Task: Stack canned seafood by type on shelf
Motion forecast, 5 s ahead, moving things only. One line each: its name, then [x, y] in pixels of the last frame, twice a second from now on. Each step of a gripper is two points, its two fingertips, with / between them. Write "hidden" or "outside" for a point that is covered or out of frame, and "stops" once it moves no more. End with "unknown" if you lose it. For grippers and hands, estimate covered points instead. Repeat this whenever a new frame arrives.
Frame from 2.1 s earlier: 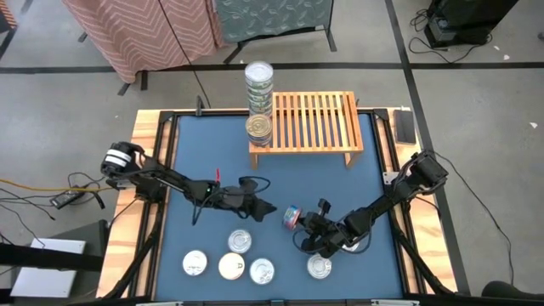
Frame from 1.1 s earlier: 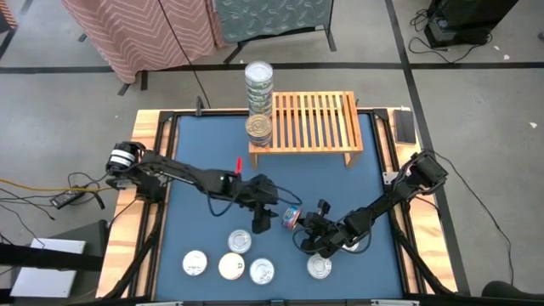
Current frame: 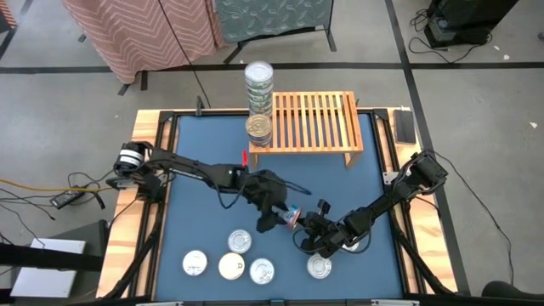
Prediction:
blue and pink labelled can: [292, 217] [291, 218] [288, 210] [286, 203] [285, 203] [285, 204] [285, 204] hidden hidden hidden [281, 214]
robot's left gripper: [287, 211]/[286, 224] [287, 198]/[282, 213] [277, 192]/[277, 207] [279, 187]/[279, 201] [284, 188]/[291, 198] [280, 193]/[274, 207] [287, 184]/[285, 199] [283, 185]/[291, 195] [283, 186]/[293, 194] [282, 193]/[292, 201] [281, 202]/[291, 209]
robot's right gripper: [297, 221]/[297, 220] [296, 221]/[296, 220] [290, 209]/[290, 209] [288, 212]/[289, 211] [289, 214]/[289, 214] [296, 229]/[296, 228] [299, 234]/[299, 234] [313, 241]/[313, 241] stops

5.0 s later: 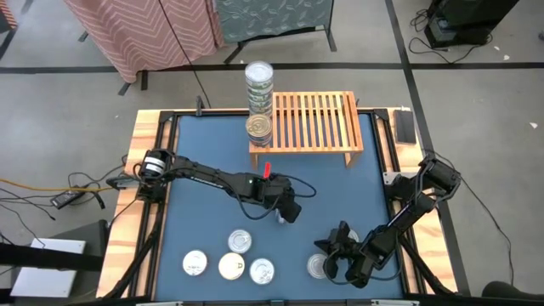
blue and pink labelled can: [281, 214] [272, 218] hidden hidden hidden [268, 220] stops
robot's left gripper: [281, 202]/[291, 209] [272, 199]/[282, 207] [263, 182]/[268, 195] [250, 186]/[261, 195] [247, 209]/[257, 217] [278, 224]/[292, 229] [285, 228]/[297, 234] [295, 217]/[310, 223] [290, 221]/[304, 228] [269, 200]/[287, 205] [267, 211]/[284, 214]
robot's right gripper: [314, 244]/[315, 243] [304, 233]/[304, 233] [303, 230]/[303, 230] [302, 233]/[303, 233] [303, 241]/[303, 240] [319, 233]/[319, 231] [329, 239]/[328, 238] [320, 229]/[319, 222] [314, 224]/[314, 213] [317, 223]/[316, 213] [320, 229]/[319, 219]

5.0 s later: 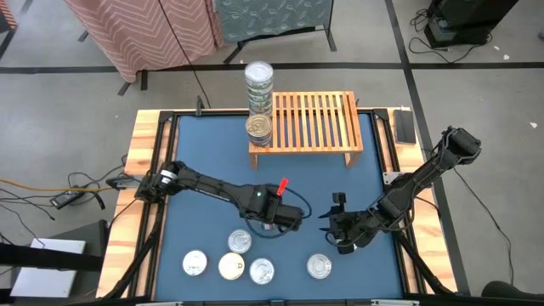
blue and pink labelled can: [268, 219] hidden hidden hidden hidden hidden [260, 138] [245, 104] [229, 99] [236, 108] [244, 118]
robot's left gripper: [267, 211]/[284, 214] [259, 214]/[277, 217] [263, 219]/[279, 223] [263, 215]/[280, 219] [266, 215]/[277, 217] [265, 202]/[277, 203] [236, 133]/[246, 130] [247, 123]/[257, 121] [185, 104]/[193, 100] [217, 129]/[219, 122] [242, 129]/[241, 122]
robot's right gripper: [320, 229]/[319, 219] [320, 232]/[319, 222] [319, 233]/[318, 222] [318, 232]/[317, 222] [318, 232]/[317, 222] [319, 230]/[318, 220] [319, 228]/[318, 217] [314, 221]/[314, 211] [311, 216]/[312, 206] [310, 209]/[311, 198] [305, 196]/[308, 187]

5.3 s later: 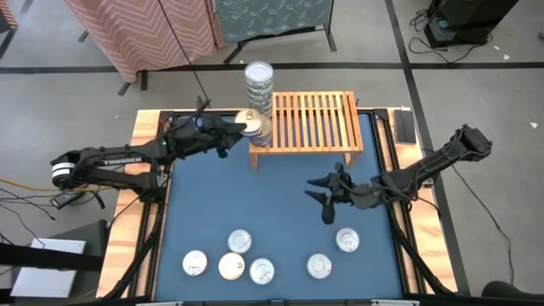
blue and pink labelled can: [248, 123] [252, 120] [256, 119] stops
silver-lidded can: [240, 241] [240, 241] [240, 241] [240, 241] [240, 241] [240, 241] [240, 241] [240, 241] [253, 230] hidden [314, 228]
robot's left gripper: [246, 131]/[246, 124] [249, 129]/[249, 122] [250, 128]/[250, 118] [248, 129]/[247, 119] [248, 140]/[250, 132] [240, 206]/[236, 206] [214, 236]/[223, 240] [213, 238]/[221, 244] [211, 238]/[219, 245] [218, 229]/[226, 236] [230, 223]/[235, 230]
robot's right gripper: [304, 192]/[307, 182] [304, 190]/[307, 181] [303, 189]/[306, 180] [302, 189]/[305, 180] [302, 188]/[305, 180] [297, 200]/[298, 191] [269, 221]/[269, 211] [244, 249]/[241, 239] [248, 242]/[248, 233] [289, 225]/[291, 216] [287, 230]/[288, 221]

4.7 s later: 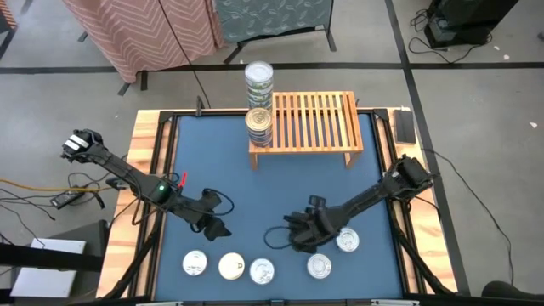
gold pull-tab can: [231, 266] [231, 266] [231, 266] [232, 261] [231, 235] [200, 209] [186, 205] [189, 206] [197, 207] hidden hidden
robot's left gripper: [224, 226]/[231, 234] [228, 220]/[232, 227] [219, 201]/[224, 207] [220, 197]/[225, 203] [221, 192]/[227, 198] [214, 189]/[221, 197] [182, 178]/[187, 194] [189, 191]/[190, 209] [202, 193]/[202, 212] [205, 201]/[202, 219] [202, 204]/[201, 216]
robot's right gripper: [305, 227]/[307, 219] [261, 235]/[261, 225] [230, 269]/[227, 261] [234, 264]/[232, 257] [242, 226]/[242, 219] [255, 199]/[256, 193] [254, 204]/[254, 197] [253, 210]/[254, 203] [254, 211]/[254, 204] [255, 216]/[255, 209] [259, 221]/[259, 215]

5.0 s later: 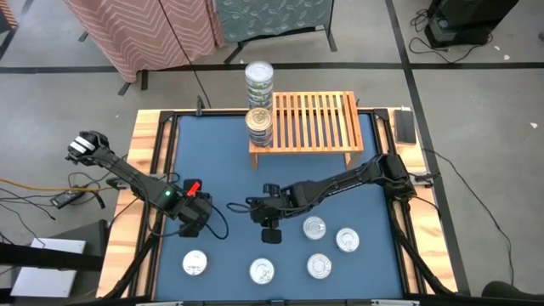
gold pull-tab can: hidden hidden hidden [247, 122] [258, 110] [247, 106] [255, 116] stops
robot's left gripper: [202, 204]/[201, 216] [207, 197]/[208, 209] [222, 136]/[228, 148] [253, 126]/[253, 137] [261, 109]/[261, 121] [249, 111]/[251, 121] [255, 119]/[256, 129] [255, 116]/[256, 127] [254, 116]/[256, 128] [251, 112]/[253, 127] [254, 116]/[256, 133]
robot's right gripper: [259, 221]/[259, 215] [270, 221]/[270, 214] [293, 197]/[295, 192] [309, 193]/[312, 188] [315, 195]/[316, 191] [314, 187]/[316, 185] [314, 186]/[316, 183] [314, 186]/[315, 183] [313, 186]/[315, 183] [307, 192]/[309, 187] [305, 194]/[310, 185]

